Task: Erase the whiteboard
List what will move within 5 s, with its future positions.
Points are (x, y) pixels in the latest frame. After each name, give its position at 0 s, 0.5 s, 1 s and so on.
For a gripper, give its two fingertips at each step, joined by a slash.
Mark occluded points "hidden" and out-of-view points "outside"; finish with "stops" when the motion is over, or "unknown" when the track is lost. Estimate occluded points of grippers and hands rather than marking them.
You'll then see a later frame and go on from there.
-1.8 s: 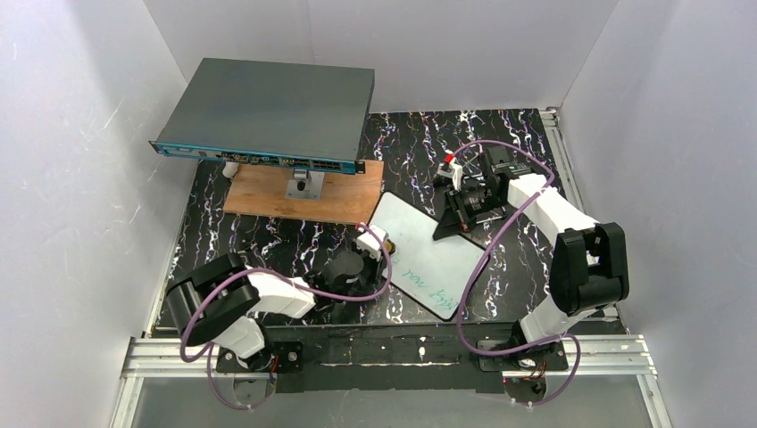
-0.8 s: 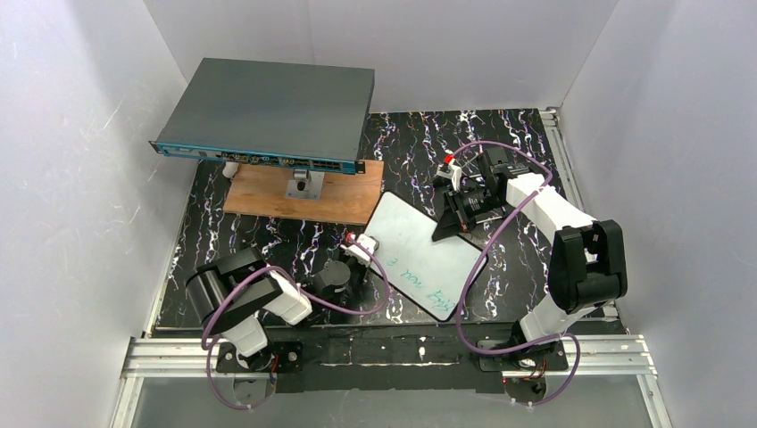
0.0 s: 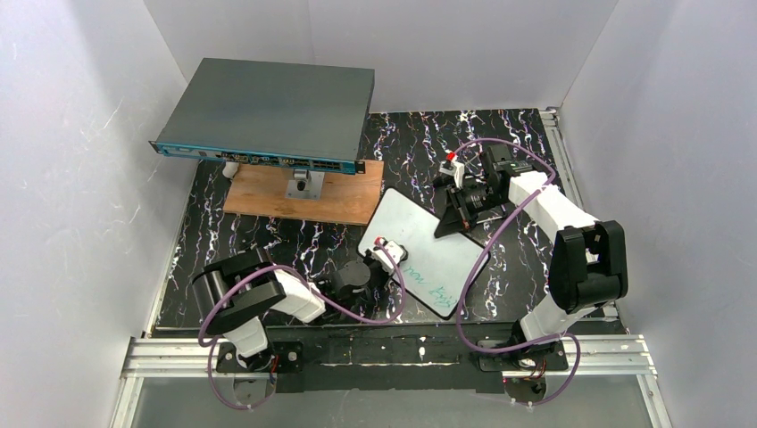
left gripper: (395, 248)/(403, 260) (386, 243)/(395, 255) (381, 241)/(391, 252) (384, 247)/(393, 258) (387, 250)/(394, 262) (391, 253)/(398, 264) (393, 250)/(402, 261) (404, 249)/(413, 261) (396, 249)/(406, 259) stops

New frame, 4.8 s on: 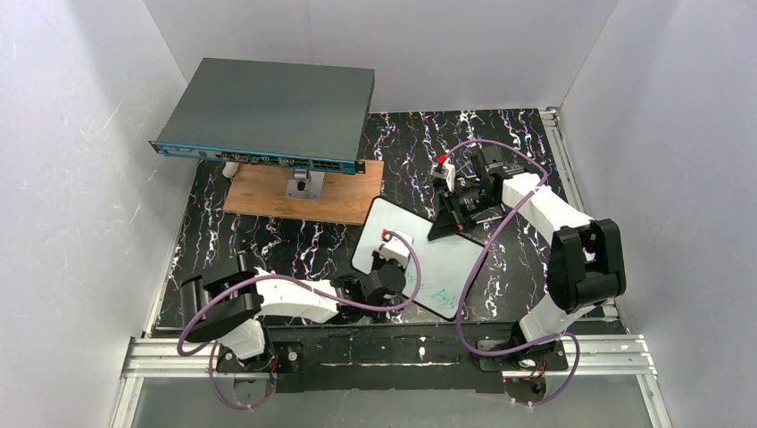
left gripper: (393, 252)/(406, 259) (389, 250)/(401, 258) (413, 259)/(425, 268) (407, 261)/(419, 269) (411, 266)/(423, 275) (419, 271)/(431, 281) (422, 276)/(433, 286) (426, 280)/(436, 291) (392, 262)/(404, 270) (422, 276)/(433, 286) (440, 281)/(450, 293)

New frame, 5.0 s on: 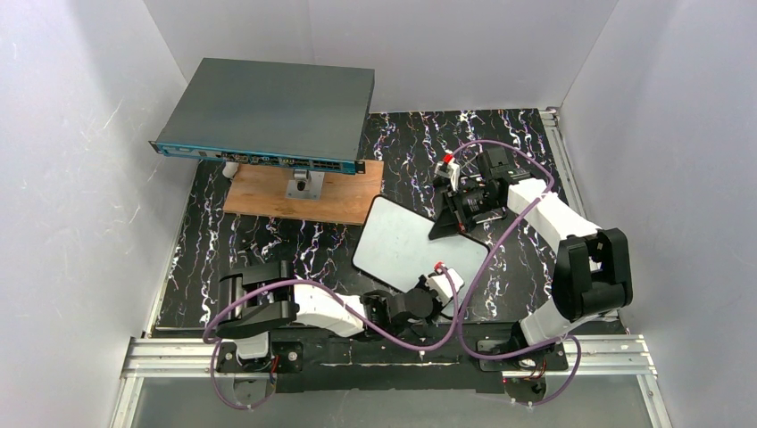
small whiteboard: (420, 255) (422, 253) (424, 252) (425, 251) (427, 247) (429, 242) (429, 241) (429, 242) (431, 241) (433, 238) (432, 234)
yellow and black eraser: hidden (410, 259) hidden hidden hidden hidden hidden (439, 273) (439, 269) (450, 275) (439, 268)
left gripper: (442, 283)/(452, 294) (404, 254)/(413, 266) (409, 257)/(420, 267) (416, 260)/(428, 270) (438, 269)/(449, 280) (438, 268)/(450, 277) (445, 278)/(455, 288) (444, 277)/(452, 290) (432, 263)/(441, 277) (443, 268)/(450, 282) (432, 262)/(440, 275)
right gripper: (428, 239)/(432, 241) (430, 237)/(434, 239) (432, 235)/(436, 237) (434, 233)/(437, 236) (436, 230)/(439, 232) (436, 225)/(440, 227) (437, 223)/(441, 225) (437, 224)/(441, 226) (440, 223)/(444, 225) (444, 220)/(447, 223) (444, 217)/(447, 219)

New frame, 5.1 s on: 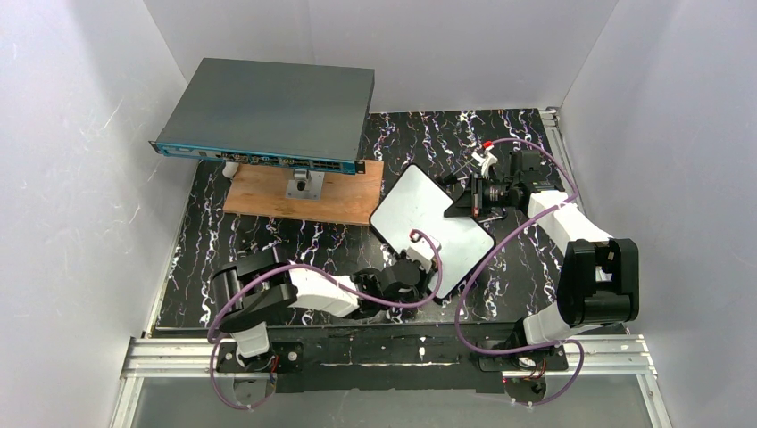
yellow and black eraser: (433, 264) (432, 263) (432, 262) (453, 268) (459, 271) (462, 266) hidden hidden hidden hidden (443, 256)
left gripper: (426, 258)/(435, 271) (425, 257)/(434, 270) (424, 257)/(433, 269) (446, 262)/(454, 275) (454, 266)/(461, 279) (456, 260)/(463, 273) (456, 257)/(465, 269) (459, 263)/(470, 273) (460, 267)/(471, 278) (453, 267)/(464, 277) (435, 250)/(444, 263)

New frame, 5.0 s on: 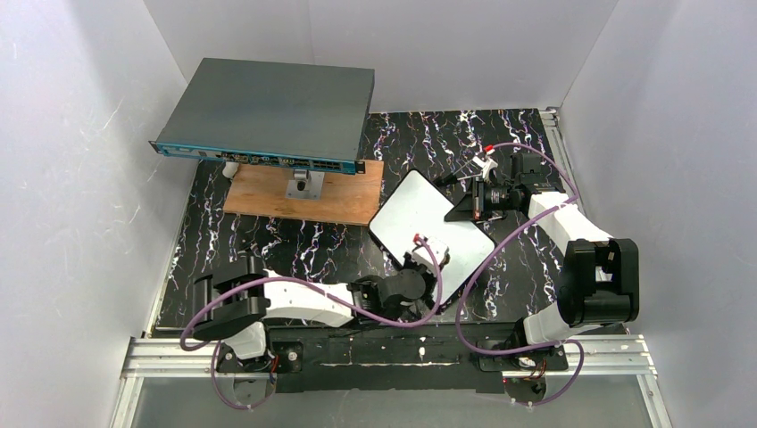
small whiteboard: (432, 236) (433, 241) (434, 238) (436, 234) (438, 230) (439, 229) (439, 227) (442, 221) (443, 220) (442, 220) (438, 232)
yellow and black eraser: (444, 257) (429, 251) (446, 267) (458, 264) (455, 269) (460, 267) (455, 265) (444, 266) (463, 261) (456, 260) (413, 252)
left gripper: (435, 251)/(445, 264) (423, 245)/(430, 258) (435, 261)/(448, 272) (447, 259)/(460, 269) (444, 264)/(457, 273) (449, 261)/(462, 272) (447, 259)/(458, 271) (435, 260)/(446, 271) (456, 255)/(465, 268) (451, 253)/(458, 267) (409, 245)/(415, 260)
right gripper: (444, 220)/(447, 222) (445, 223)/(448, 226) (446, 221)/(449, 223) (448, 219)/(452, 221) (450, 215)/(453, 217) (451, 213)/(454, 215) (451, 212)/(454, 214) (454, 208)/(458, 211) (455, 206)/(459, 208) (455, 206)/(458, 209) (450, 216)/(454, 219)

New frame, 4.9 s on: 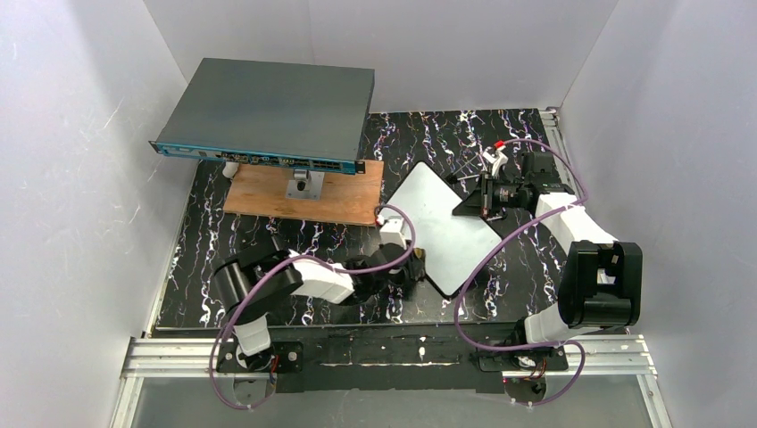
small whiteboard: (439, 229) (432, 243) (427, 253) (428, 253) (427, 250) (428, 248) (425, 253) (424, 254) (426, 250) stops
yellow and black eraser: (419, 254) (388, 242) (371, 243) (361, 244) (351, 243) (351, 237) (347, 235) (349, 236) (361, 242) hidden hidden
left gripper: (415, 247)/(421, 262) (386, 235)/(390, 250) (370, 236)/(373, 251) (361, 237)/(363, 253) (350, 236)/(353, 251) (348, 230)/(353, 246) (343, 228)/(348, 243) (345, 230)/(350, 244) (358, 235)/(362, 250) (358, 233)/(363, 247) (353, 229)/(362, 240)
right gripper: (452, 214)/(455, 216) (443, 226)/(447, 228) (436, 234)/(440, 236) stops

